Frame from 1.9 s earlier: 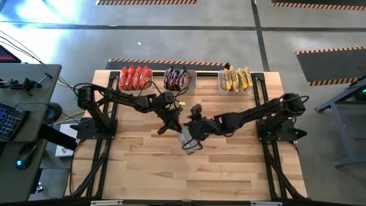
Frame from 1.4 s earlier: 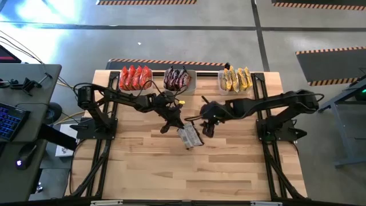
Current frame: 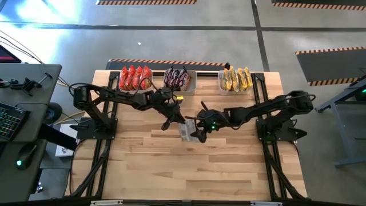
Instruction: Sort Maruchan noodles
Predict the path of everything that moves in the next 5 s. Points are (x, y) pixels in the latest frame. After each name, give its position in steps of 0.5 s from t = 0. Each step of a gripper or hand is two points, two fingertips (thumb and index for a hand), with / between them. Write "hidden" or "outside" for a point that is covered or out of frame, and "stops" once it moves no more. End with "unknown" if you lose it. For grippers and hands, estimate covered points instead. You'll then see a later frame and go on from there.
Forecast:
dark purple and white noodle packet: (189, 131) (190, 130) (189, 126) (189, 126) (187, 125) (188, 120) (196, 85) (190, 78) stops
robot's left gripper: (186, 123)/(186, 123) (186, 122)/(186, 122) (186, 119)/(186, 119) (186, 118)/(186, 118) (182, 114)/(181, 117) (169, 116)/(169, 116) (164, 115)/(164, 115) (164, 116)/(164, 116) stops
robot's right gripper: (191, 135)/(194, 127) (190, 132)/(194, 124) (189, 130)/(193, 124) (190, 131)/(192, 128) (189, 128)/(190, 126) (189, 125)/(190, 123) (195, 92)/(197, 90) (191, 77)/(194, 77) (187, 78)/(190, 78) (190, 79)/(193, 79) (191, 77)/(194, 77)

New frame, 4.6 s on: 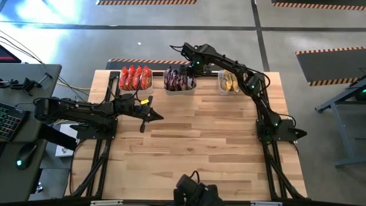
robot's left gripper: (164, 119)/(164, 119) (164, 119)/(164, 119) (164, 119)/(164, 119) (163, 119)/(163, 119) (163, 119)/(163, 119) (163, 119)/(163, 119) (163, 119)/(163, 119) (164, 117)/(164, 118) (162, 117)/(162, 117) (156, 112)/(156, 112) (150, 109)/(150, 109)
robot's right gripper: (191, 78)/(194, 78) (191, 77)/(194, 77) (188, 77)/(194, 77) (190, 71)/(196, 70) (192, 74)/(193, 73) (189, 76)/(189, 76) (186, 74)/(190, 73) (184, 75)/(184, 75) (187, 87)/(187, 87) (215, 103)/(215, 103) (228, 107)/(228, 107)

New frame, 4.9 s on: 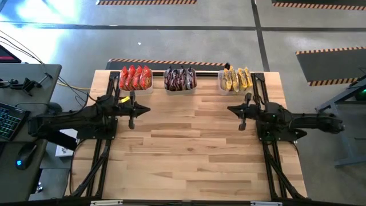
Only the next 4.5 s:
human hand: outside outside outside outside outside outside (0, 168)/(6, 155) (7, 163)/(17, 148) (9, 162)/(21, 146) (9, 162)/(22, 146)
robot's left gripper: (151, 109)/(151, 109) (146, 108)/(146, 108) (144, 105)/(144, 105) stops
robot's right gripper: (227, 107)/(227, 107) (231, 107)/(231, 107) (231, 104)/(231, 104) (232, 100)/(232, 100) stops

